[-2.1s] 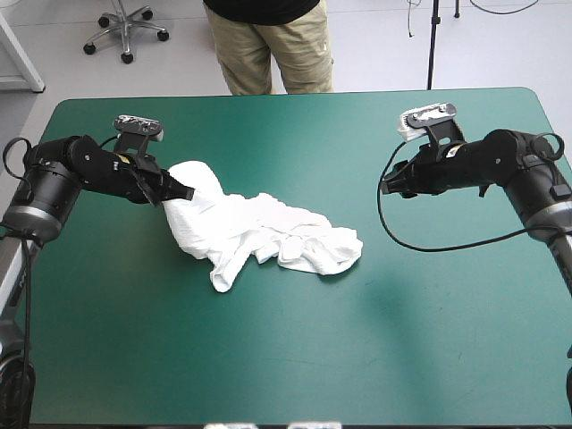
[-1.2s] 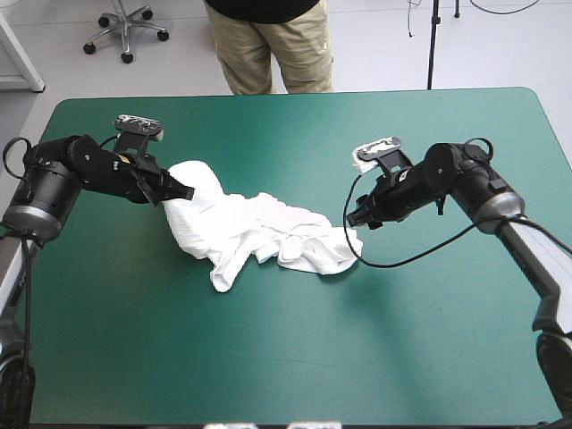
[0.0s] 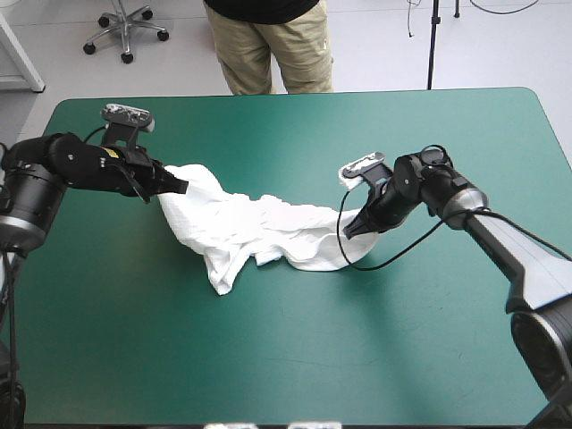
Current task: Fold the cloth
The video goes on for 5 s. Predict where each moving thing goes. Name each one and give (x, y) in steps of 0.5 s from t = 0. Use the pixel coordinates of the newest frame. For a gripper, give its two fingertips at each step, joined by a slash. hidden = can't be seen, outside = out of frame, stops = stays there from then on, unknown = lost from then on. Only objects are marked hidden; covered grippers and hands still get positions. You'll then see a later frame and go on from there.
white T-shirt: (254, 227) (256, 163) (254, 136) (225, 223) (252, 229) (258, 218) (262, 210) stops
left gripper: (173, 180)/(174, 176) (121, 90)/(121, 83) (31, 31)/(29, 21) (82, 80)/(82, 71) (181, 160)/(183, 155) (187, 166)/(193, 151) (200, 198)/(210, 173) (230, 300)/(247, 271) (234, 313)/(258, 289) (246, 298)/(251, 293) (248, 297)/(250, 293)
right gripper: (362, 223)/(360, 220) (436, 124)/(433, 118) (512, 114)/(508, 107) (433, 174)/(430, 167) (377, 187)/(374, 182) (400, 160)/(395, 142) (421, 141)/(414, 113) (434, 149)/(426, 117) (433, 152)/(425, 118) (431, 160)/(421, 128) (410, 180)/(402, 154)

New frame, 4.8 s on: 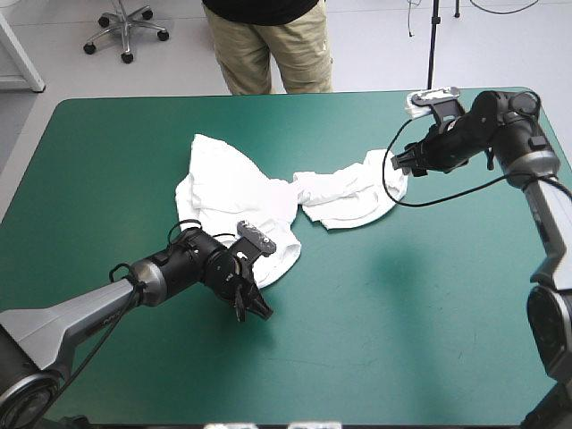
white T-shirt: (263, 208) (263, 208) (262, 210) (280, 185) (247, 184) (220, 194) (270, 190) (286, 196) (300, 197) (309, 201) (310, 202)
left gripper: (248, 297)/(250, 293) (248, 297)/(250, 293) (240, 299)/(242, 295) (172, 178)/(174, 173) outside outside (179, 66)/(181, 62) (235, 120)/(238, 117) (228, 127)/(238, 111) (231, 146)/(244, 125) (219, 202)/(233, 178)
right gripper: (416, 175)/(407, 147) (399, 189)/(392, 167) (394, 183)/(392, 177) (420, 132)/(418, 128) (484, 87)/(484, 79) (509, 65)/(508, 56) (434, 82)/(432, 76) (435, 92)/(433, 87) (457, 94)/(456, 90) (466, 147)/(461, 125) (479, 159)/(472, 126)

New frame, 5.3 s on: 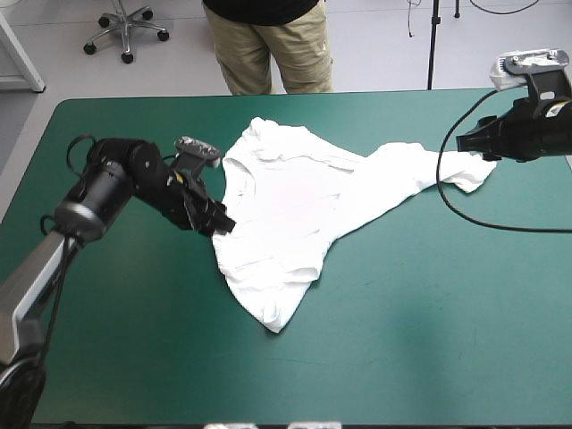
white T-shirt: (310, 202) (310, 202) (310, 202) (310, 202) (310, 202) (310, 202) (310, 202) (307, 181) (240, 149) (234, 174) (241, 206)
left gripper: (210, 234)/(224, 209) (218, 293)/(235, 266) (227, 287)/(240, 265) (234, 277)/(243, 264) (238, 273)/(240, 269) (237, 272)/(240, 268) (236, 269)/(239, 266) (180, 151)/(182, 147) (24, 34)/(24, 27) (40, 54)/(41, 48) (88, 95)/(89, 90)
right gripper: (487, 159)/(480, 122) (489, 169)/(481, 130) (486, 169)/(479, 130) (483, 175)/(476, 137) (471, 183)/(465, 152) (462, 183)/(458, 164) (465, 181)/(464, 175) (478, 161)/(478, 156) (536, 92)/(534, 84) (513, 106)/(512, 99) (475, 134)/(474, 127)

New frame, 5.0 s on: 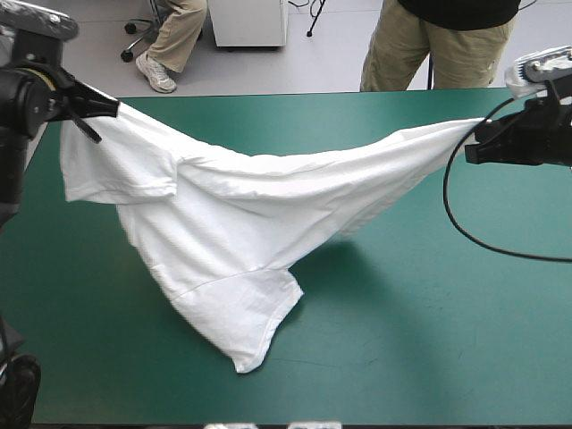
white T-shirt: (240, 206) (255, 197) (259, 198) (259, 198) (259, 198) (259, 198) (260, 198) (260, 198) (263, 195) (267, 169) (245, 122)
left gripper: (85, 94)/(87, 88) (143, 116)/(143, 113) (166, 133)/(167, 129) (162, 154)/(164, 139) (160, 176)/(163, 152) (167, 200)/(170, 178) (172, 213)/(175, 194) (176, 208)/(178, 198) (176, 190)/(177, 186) (147, 118)/(147, 114) (85, 39)/(84, 33)
right gripper: (477, 134)/(476, 127) (431, 125)/(430, 121) (416, 123)/(415, 119) (425, 104)/(421, 91) (432, 92)/(427, 72) (433, 106)/(428, 85) (432, 121)/(426, 103) (425, 137)/(422, 127) (422, 146)/(421, 142) (437, 119)/(436, 115) (480, 61)/(479, 56)

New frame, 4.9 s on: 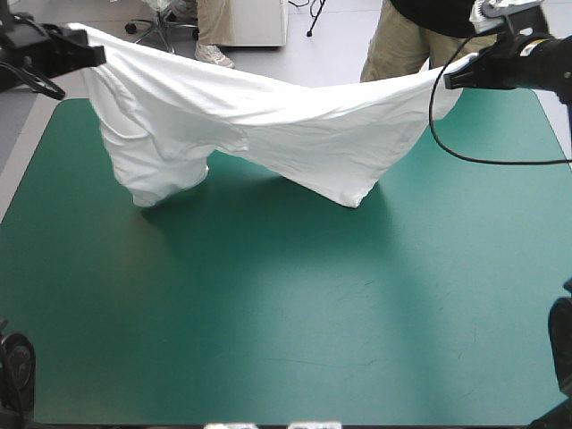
white T-shirt: (253, 121) (224, 125) (257, 214) (285, 218) (290, 208) stops
left gripper: (85, 39)/(84, 33) outside (79, 64)/(79, 58) (153, 105)/(154, 101) (188, 125)/(188, 116) (188, 144)/(186, 122) (141, 178)/(144, 151) (137, 249)/(137, 224) (158, 245)/(158, 230) (165, 239)/(165, 234) (165, 239)/(165, 234)
right gripper: (466, 70)/(464, 65) (521, 38)/(520, 30) (482, 97)/(480, 90) (446, 133)/(445, 129) (439, 130)/(437, 119) (446, 117)/(440, 92) (446, 123)/(439, 86) (426, 177)/(417, 143) (415, 212)/(404, 180) (399, 270)/(382, 244) (392, 301)/(373, 281)

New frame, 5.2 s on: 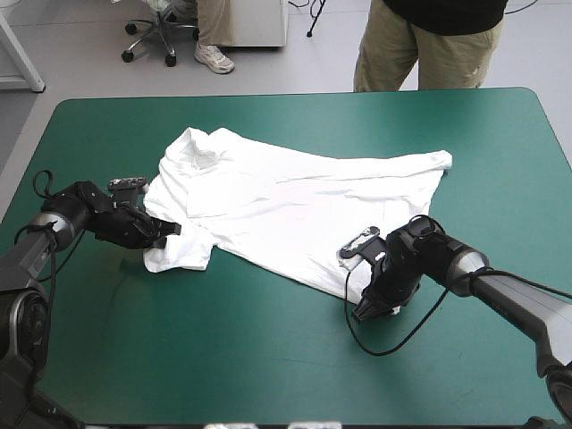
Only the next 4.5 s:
white T-shirt: (291, 209) (289, 207) (281, 191) (263, 172) (239, 170) (241, 228) (257, 229) stops
left gripper: (165, 239)/(165, 234) (162, 225)/(162, 221) (132, 147)/(132, 141) (96, 63)/(94, 55) outside (105, 74)/(105, 69) (177, 129)/(178, 125) (153, 127)/(154, 102) (115, 206)/(112, 177) (131, 273)/(126, 246)
right gripper: (390, 314)/(370, 295) (382, 288)/(379, 284) (402, 202)/(399, 196) (463, 96)/(461, 87) (530, 57)/(530, 46) (391, 115)/(389, 110) (393, 127)/(391, 123) (414, 77)/(409, 52) (454, 71)/(442, 29) (454, 129)/(443, 89)

